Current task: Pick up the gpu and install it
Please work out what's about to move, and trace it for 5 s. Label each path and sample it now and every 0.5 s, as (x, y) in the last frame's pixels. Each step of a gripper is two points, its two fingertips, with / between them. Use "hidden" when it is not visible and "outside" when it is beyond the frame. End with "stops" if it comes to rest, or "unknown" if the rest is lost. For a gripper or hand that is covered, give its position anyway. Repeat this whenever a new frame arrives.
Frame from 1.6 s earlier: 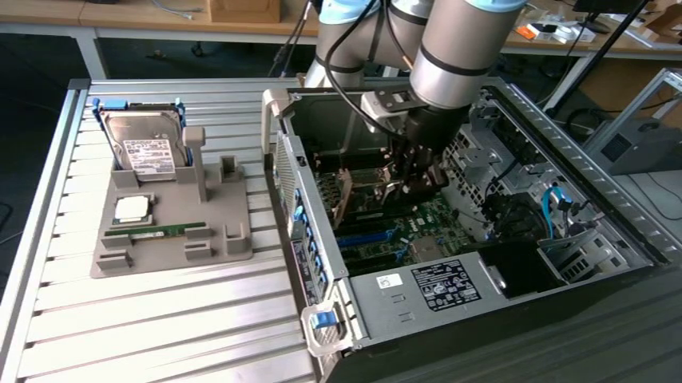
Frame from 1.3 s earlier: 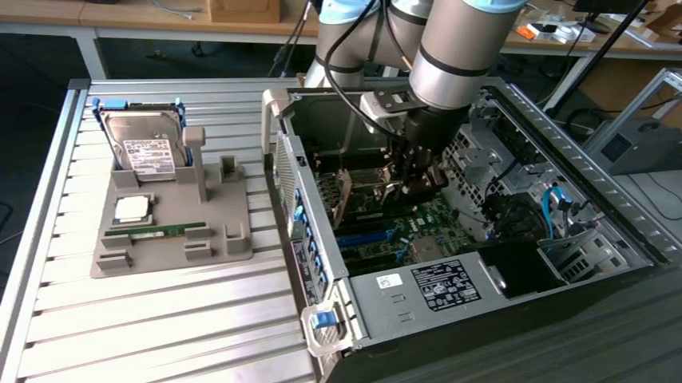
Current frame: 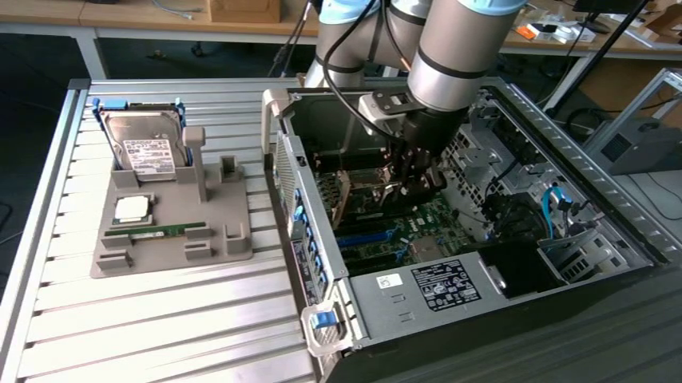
green graphics card with metal bracket: (371, 202) (370, 203) (370, 204) (370, 204) (368, 206) (367, 207) (364, 209) (362, 211) (360, 213) stops
gripper: (395, 188)/(399, 197) (394, 189)/(399, 198) (394, 190)/(398, 199) (393, 191)/(398, 200) (392, 192)/(397, 201) (391, 194)/(395, 203) (389, 197)/(393, 206) (386, 198)/(390, 207) (384, 200)/(389, 209) stops

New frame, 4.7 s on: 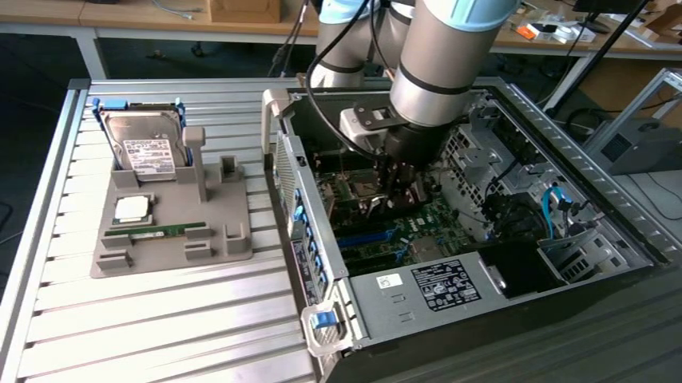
green graphics card with metal bracket: (357, 215) (357, 217) (357, 220) (358, 222) (356, 223) (353, 223) (351, 224) (349, 225) stops
gripper: (382, 201)/(386, 210) (382, 204)/(387, 213) (383, 207)/(387, 216) (384, 211)/(389, 220) (384, 212)/(388, 221) (382, 212)/(386, 221) (377, 211)/(381, 221) (374, 213)/(378, 222) stops

